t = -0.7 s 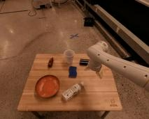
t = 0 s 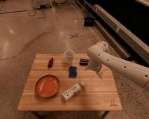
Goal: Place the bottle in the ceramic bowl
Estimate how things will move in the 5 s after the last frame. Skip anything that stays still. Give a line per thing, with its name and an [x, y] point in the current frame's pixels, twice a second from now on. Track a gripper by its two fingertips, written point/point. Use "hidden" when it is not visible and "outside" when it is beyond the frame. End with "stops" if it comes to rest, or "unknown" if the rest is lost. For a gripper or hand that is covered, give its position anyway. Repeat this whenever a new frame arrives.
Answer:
robot's right gripper: [99, 77]/[84, 70] [99, 77]/[84, 70] [96, 77]/[87, 72] [94, 77]/[86, 73] [92, 79]/[83, 75] [90, 83]/[82, 79] [89, 85]/[80, 82] [87, 86]/[78, 83] [83, 87]/[74, 84] [87, 86]/[77, 83] [84, 86]/[75, 84]

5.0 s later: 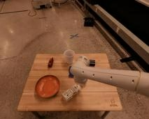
white-labeled plastic bottle: [73, 92] [71, 92] [70, 91] [69, 91] [68, 91] [67, 91] [66, 91] [64, 90] [63, 90] [62, 90] [61, 90]
robot's right gripper: [84, 86]/[75, 84] [84, 87]/[75, 84] [87, 86]/[76, 83] [85, 89]/[69, 85] [80, 90]/[70, 87] [78, 89]/[72, 88] [77, 89]/[71, 87] [75, 86]/[69, 85] [70, 84]/[64, 83] [70, 85]/[63, 84] [65, 84]/[58, 83]

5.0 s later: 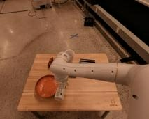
white-labeled plastic bottle: [61, 90] [60, 89] [58, 88] [57, 87] [56, 87] [54, 86] [53, 85] [52, 84] [50, 83] [49, 83] [47, 82]
robot's right gripper: [65, 84]/[58, 83] [61, 82]/[54, 82] [60, 82]/[53, 82] [54, 81]/[47, 81] [54, 80]/[48, 80] [54, 80]/[48, 80] [53, 79]/[46, 79] [53, 78]/[46, 78] [52, 77]/[45, 77] [54, 76]/[48, 75] [52, 76]/[45, 76]

